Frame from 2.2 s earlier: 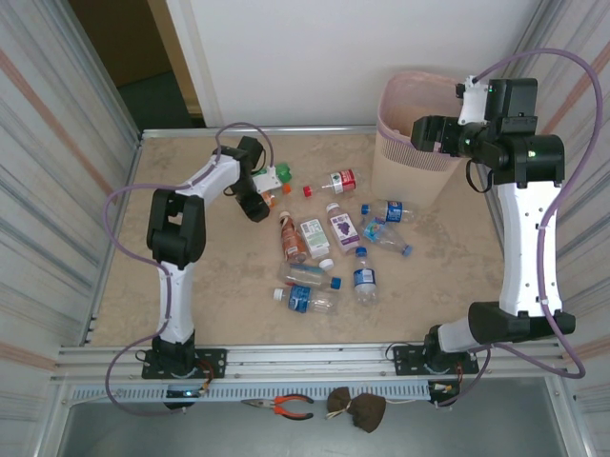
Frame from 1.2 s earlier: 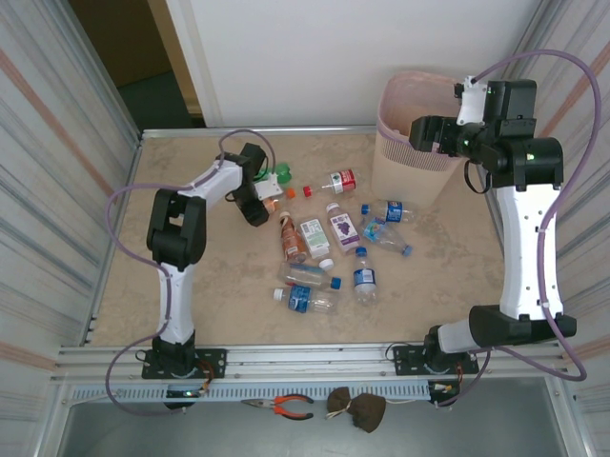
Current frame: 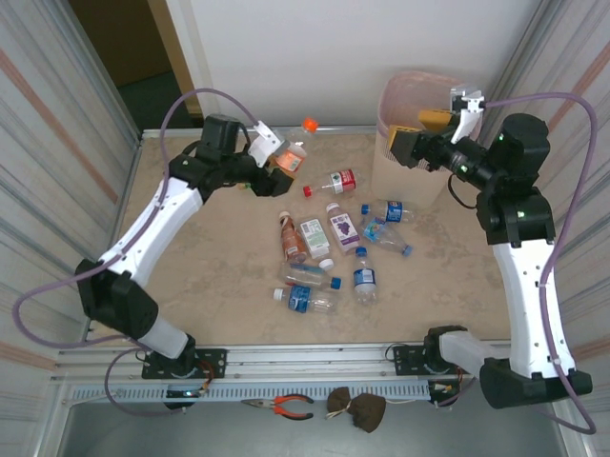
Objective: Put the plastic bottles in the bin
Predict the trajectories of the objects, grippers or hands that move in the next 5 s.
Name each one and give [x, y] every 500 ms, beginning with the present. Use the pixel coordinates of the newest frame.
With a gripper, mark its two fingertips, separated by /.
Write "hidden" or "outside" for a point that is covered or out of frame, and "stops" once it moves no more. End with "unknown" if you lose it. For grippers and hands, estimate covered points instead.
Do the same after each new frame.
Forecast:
clear bottle with orange cap: [290, 159] [292, 142] [298, 155] [299, 156] [299, 156] [308, 143] [381, 78] [426, 75] [423, 94] [416, 113] [415, 120]
robot's left gripper: [282, 164]/[294, 180] [295, 148]/[302, 169] [307, 163]/[308, 192] [309, 162]/[310, 192] [309, 163]/[311, 192] [303, 158]/[308, 193] [292, 161]/[301, 196] [286, 166]/[296, 200] [284, 169]/[295, 203] [286, 174]/[297, 206] [280, 175]/[292, 208]
robot's right gripper: [393, 128]/[420, 115] [343, 159]/[361, 123] [305, 174]/[314, 130] [291, 185]/[297, 147] [292, 176]/[297, 150] [300, 162]/[306, 137] [366, 87]/[382, 81] [423, 65]/[430, 79] [421, 78]/[419, 97] [409, 107]/[406, 126] [408, 110]/[402, 136]

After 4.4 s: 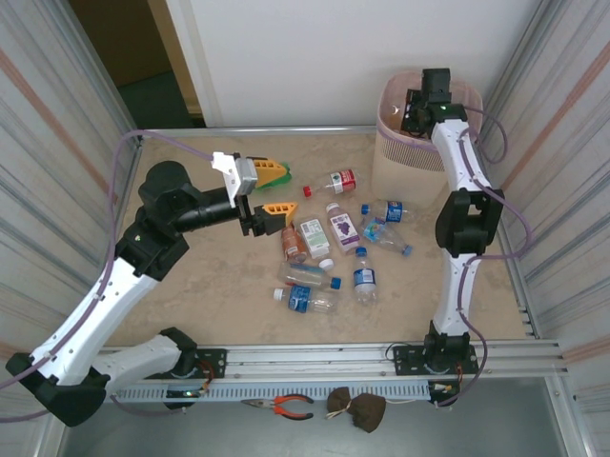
clear bottle with orange cap: [417, 111] [415, 118] [413, 123] stops
robot's left gripper: [286, 173]/[297, 206] [280, 174]/[292, 208] [279, 175]/[291, 208] [278, 177]/[291, 209] [277, 164]/[293, 189] [258, 155]/[276, 170] [258, 159]/[275, 172] [259, 158]/[277, 174] [262, 171]/[277, 185] [261, 178]/[275, 190] [263, 184]/[274, 194]
robot's right gripper: [410, 101]/[407, 119] [408, 113]/[403, 136] [410, 110]/[404, 139] [423, 92]/[415, 123] [436, 71]/[432, 106] [445, 63]/[459, 88] [455, 78]/[477, 100] [459, 90]/[483, 112] [456, 99]/[480, 120] stops

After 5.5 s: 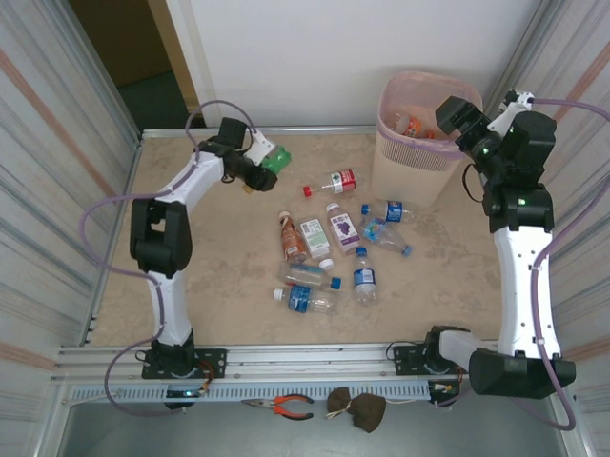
green plastic bottle: [270, 166] [275, 146] [284, 136] [308, 150] [316, 150] [315, 150] [315, 149] [323, 141] [368, 108] [397, 100] [416, 99]
robot's left gripper: [260, 172]/[273, 182] [269, 150]/[281, 161] [284, 140]/[292, 160] [309, 153]/[314, 179] [317, 155]/[322, 183] [315, 154]/[320, 183] [314, 154]/[320, 183] [305, 149]/[315, 184] [291, 153]/[303, 188] [289, 156]/[302, 191] [280, 159]/[294, 190]
robot's right gripper: [446, 103]/[469, 121] [402, 106]/[423, 105] [354, 135]/[371, 112] [326, 163]/[336, 126] [311, 167]/[318, 135] [308, 169]/[312, 143] [307, 167]/[311, 144] [307, 164]/[313, 143] [367, 105]/[382, 94] [419, 67]/[436, 69] [409, 97]/[421, 105]

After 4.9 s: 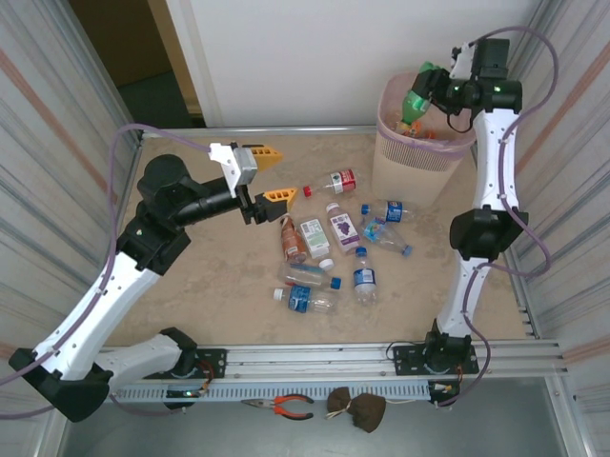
green plastic bottle: [419, 94] [404, 118] hidden [396, 131] [395, 132] [395, 132] [395, 132] [395, 132] hidden hidden hidden
robot's left gripper: [283, 158]/[296, 190] [280, 162]/[294, 191] [280, 164]/[294, 193] [281, 166]/[295, 194] [281, 166]/[295, 194] [287, 167]/[302, 184] [284, 189]/[302, 195] [282, 219]/[303, 219] [280, 245]/[303, 242] [278, 254]/[301, 251] [272, 255]/[293, 253]
robot's right gripper: [414, 87]/[427, 95] [393, 123]/[404, 131] [383, 140]/[399, 147] [378, 138]/[400, 148] [390, 106]/[414, 116] [401, 92]/[428, 101] [397, 97]/[427, 102] [394, 116]/[424, 119] [394, 119]/[424, 122] stops

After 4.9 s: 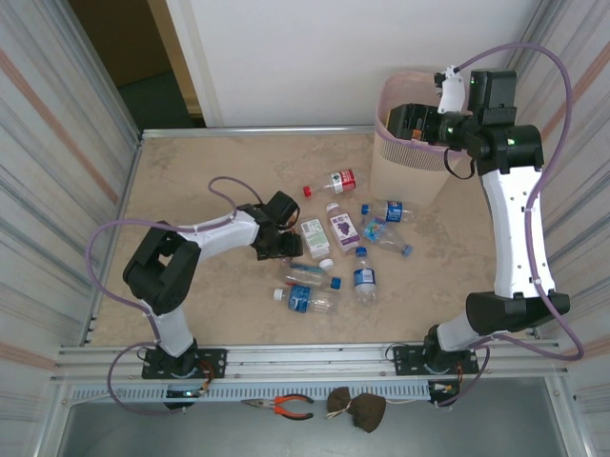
brown Nescafe bottle: [288, 239] [286, 229] [283, 220] [289, 183] [300, 160] [314, 156] [318, 159] [318, 158] [331, 143] [377, 102] [431, 77]
robot's left gripper: [274, 255]/[296, 253] [270, 253]/[289, 252] [269, 243]/[288, 243] [280, 205]/[296, 209] [298, 177]/[309, 190] [321, 168]/[325, 191] [324, 170]/[327, 195] [324, 171]/[327, 195] [320, 164]/[326, 198] [302, 170]/[313, 205] [303, 174]/[314, 207]
robot's right gripper: [391, 119]/[422, 122] [390, 119]/[420, 122] [389, 118]/[419, 120] [381, 120]/[405, 117] [349, 146]/[363, 119] [319, 184]/[326, 139] [314, 186]/[318, 150] [314, 182]/[316, 156] [314, 174]/[319, 151] [369, 113]/[385, 101] [421, 86]/[439, 87]

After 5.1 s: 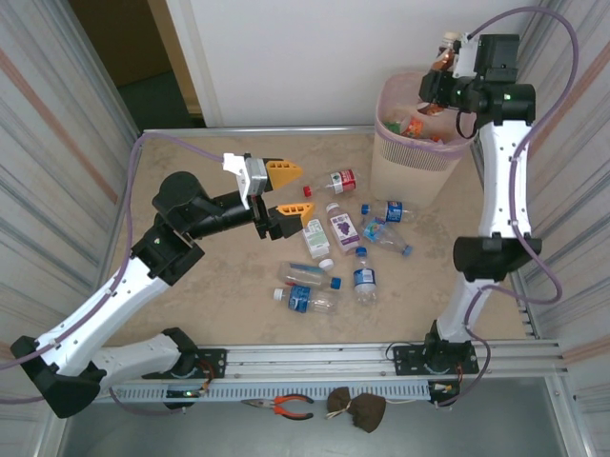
brown Nescafe bottle: [439, 76] [430, 110] [429, 124] [428, 136] stops
robot's left gripper: [302, 173]/[314, 207] [302, 175]/[314, 207] [302, 177]/[314, 208] [301, 177]/[314, 208] [302, 177]/[314, 207] [298, 176]/[313, 204] [273, 170]/[293, 184] [239, 187]/[260, 189] [219, 188]/[240, 188] [215, 195]/[235, 193] [213, 198]/[234, 196]
robot's right gripper: [427, 87]/[444, 89] [415, 121]/[429, 126] [403, 141]/[414, 146] [396, 151]/[416, 160] [402, 132]/[428, 142] [410, 110]/[440, 115] [365, 144]/[394, 133] [318, 233]/[337, 206] [301, 290]/[314, 261] [297, 310]/[306, 282] [295, 314]/[302, 285]

